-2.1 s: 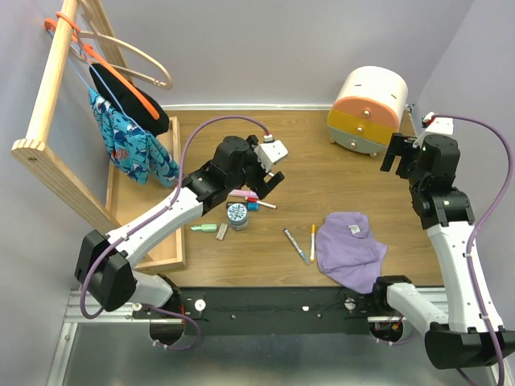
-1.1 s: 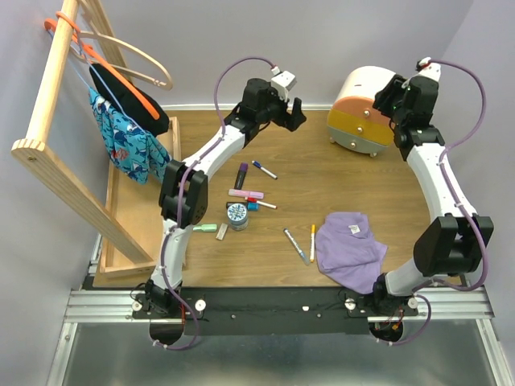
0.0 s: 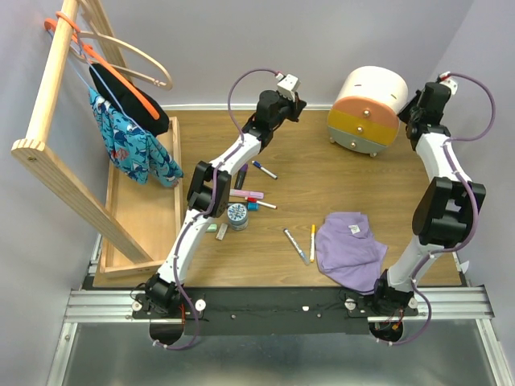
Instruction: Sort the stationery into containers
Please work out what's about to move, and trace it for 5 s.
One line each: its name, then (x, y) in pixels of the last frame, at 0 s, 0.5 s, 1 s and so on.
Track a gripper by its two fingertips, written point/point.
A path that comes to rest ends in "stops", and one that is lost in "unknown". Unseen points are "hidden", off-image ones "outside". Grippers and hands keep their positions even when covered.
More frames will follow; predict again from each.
round cream drawer cabinet: (367, 110) (363, 111) (358, 112) (357, 112) (357, 112) (357, 112) (357, 112) (357, 112) (357, 112) (351, 114) (348, 116)
grey-green drawer: (356, 142) (349, 140) (338, 139) (336, 138) (336, 138) (336, 138) (336, 138) (336, 138) (334, 138) (326, 139) (320, 141)
robot's left gripper: (304, 102)/(304, 102) (295, 124)/(305, 130) (309, 127)/(317, 129) (319, 138)/(324, 132) (316, 149)/(322, 139) (326, 143)/(331, 134) (324, 145)/(329, 137) (327, 142)/(331, 135) (328, 141)/(330, 137) (315, 143)/(318, 139) (310, 146)/(312, 142)
robot's right gripper: (405, 110)/(405, 110) (382, 133)/(382, 133) (372, 137)/(372, 137) (387, 121)/(387, 121) (389, 120)/(389, 120) (386, 117)/(393, 120) (384, 119)/(391, 122) (385, 118)/(391, 122) (385, 118)/(392, 122) (386, 115)/(392, 119) (385, 121)/(392, 124)

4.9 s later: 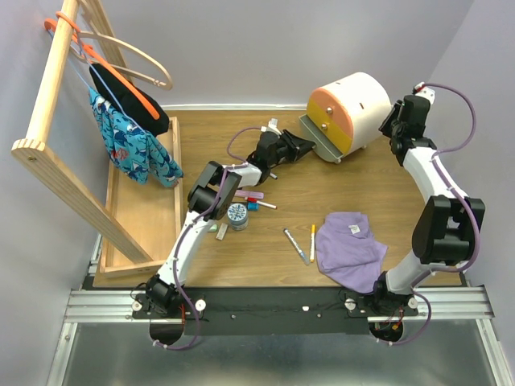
robot's left gripper: (311, 146)/(313, 142) (305, 147)/(307, 144) (300, 150)/(301, 147) (297, 152)/(304, 140) (282, 164)/(294, 155) (265, 150)/(286, 164) (232, 159)/(251, 178) (203, 201)/(206, 220) (209, 219)/(208, 236) (213, 220)/(213, 235) (214, 219)/(214, 226)
robot's right gripper: (385, 121)/(392, 124) (384, 123)/(391, 127) (384, 123)/(391, 127) (384, 124)/(391, 128) (375, 136)/(383, 140) (357, 139)/(372, 139) (324, 156)/(337, 148) (315, 147)/(327, 139) (316, 144)/(328, 136) (317, 146)/(329, 137) (320, 148)/(334, 140)

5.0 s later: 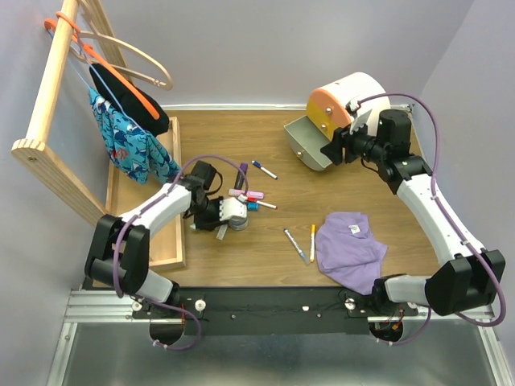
green highlighter: (204, 227) hidden (307, 127) hidden hidden (323, 151) (321, 150) stops
robot's left gripper: (213, 223)/(213, 230) (256, 170)/(256, 179) (307, 124)/(311, 131) (320, 121)/(324, 126) (312, 120)/(322, 130) (262, 146)/(274, 159) (217, 206)/(229, 217) (215, 218)/(227, 229) (217, 223)/(228, 234) (219, 228)/(227, 237) (220, 229)/(227, 236)
robot's right gripper: (320, 149)/(333, 141) (328, 141)/(342, 136) (344, 128)/(366, 128) (349, 129)/(371, 130) (350, 130)/(372, 131) (348, 138)/(370, 138) (345, 141)/(365, 140) (343, 142)/(363, 141) (342, 143)/(362, 142) stops

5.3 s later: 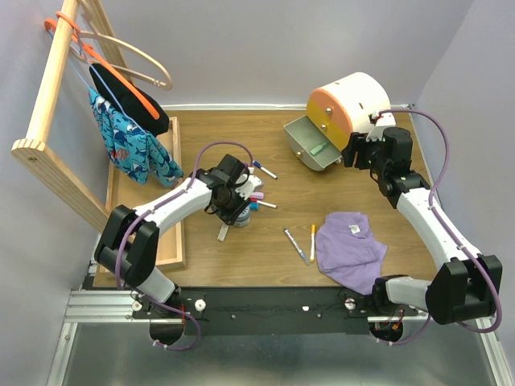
small grey eraser: (223, 232) (223, 232) (223, 232) (221, 233) (220, 233) (313, 139) (317, 138) (315, 142) (311, 145) stops
round jar with blue-white lid: (240, 214) (250, 207) stops
white marker with red cap: (261, 203) (265, 193) stops
robot's left gripper: (227, 217)/(234, 224) (229, 216)/(241, 226) (221, 224)/(234, 233) (221, 229)/(230, 234) (227, 214)/(231, 218) (298, 144)/(302, 146) (319, 129)/(321, 131) (310, 131)/(317, 135) (295, 137)/(295, 137) (302, 130)/(302, 130) (295, 136)/(295, 136)
robot's right gripper: (342, 150)/(362, 149) (344, 152)/(364, 151) (344, 153)/(364, 152) (344, 154)/(364, 152) (345, 153)/(365, 152) (349, 150)/(370, 150) (352, 149)/(373, 149) (353, 144)/(374, 144) (364, 96)/(369, 95) (357, 86)/(357, 86) (355, 85)/(355, 85)

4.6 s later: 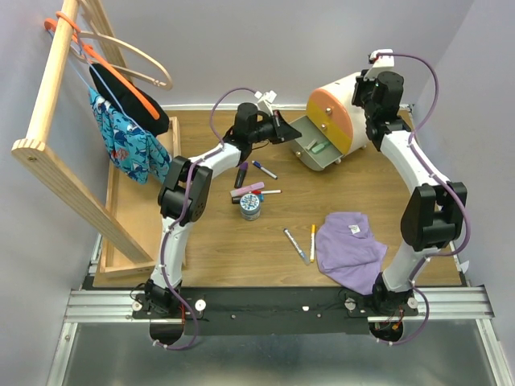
grey-green drawer: (311, 143) (311, 143) (311, 143) (312, 143) (317, 141) (321, 140) stops
robot's left gripper: (300, 133)/(300, 133) (297, 139)/(297, 139) (298, 146)/(298, 146) (307, 151)/(307, 151) (315, 145)/(318, 144) (317, 143)/(324, 143) (318, 140)/(329, 140) (319, 143)/(326, 143) (316, 141)/(317, 141) (323, 133)/(323, 133) (320, 139)/(320, 139)
robot's right gripper: (357, 84)/(357, 84) (355, 86)/(355, 86) (354, 88)/(354, 88) (353, 90)/(353, 90) stops

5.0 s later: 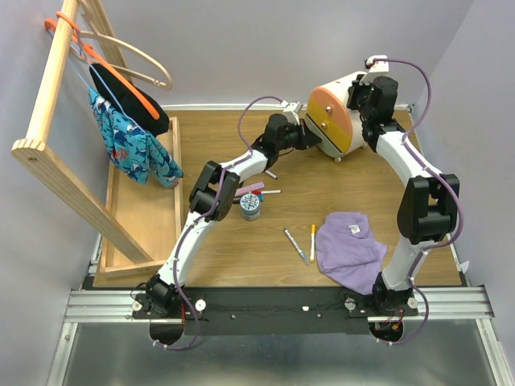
robot's left gripper: (320, 139)/(320, 139) (327, 134)/(327, 134) (322, 140)/(322, 140) (320, 128)/(320, 128) (316, 132)/(316, 132) (319, 138)/(319, 138) (321, 141)/(321, 141) (292, 125)/(301, 125) (302, 124)/(310, 122) (306, 123)/(313, 119) (312, 128)/(318, 124)
robot's right gripper: (349, 89)/(349, 89) (349, 89)/(349, 89) (355, 87)/(355, 87) (405, 73)/(405, 73) (403, 80)/(403, 80) (398, 87)/(398, 87) (396, 92)/(396, 92) (392, 98)/(402, 102) (383, 74)/(394, 76) (366, 82)/(374, 83) (355, 83)/(362, 83)

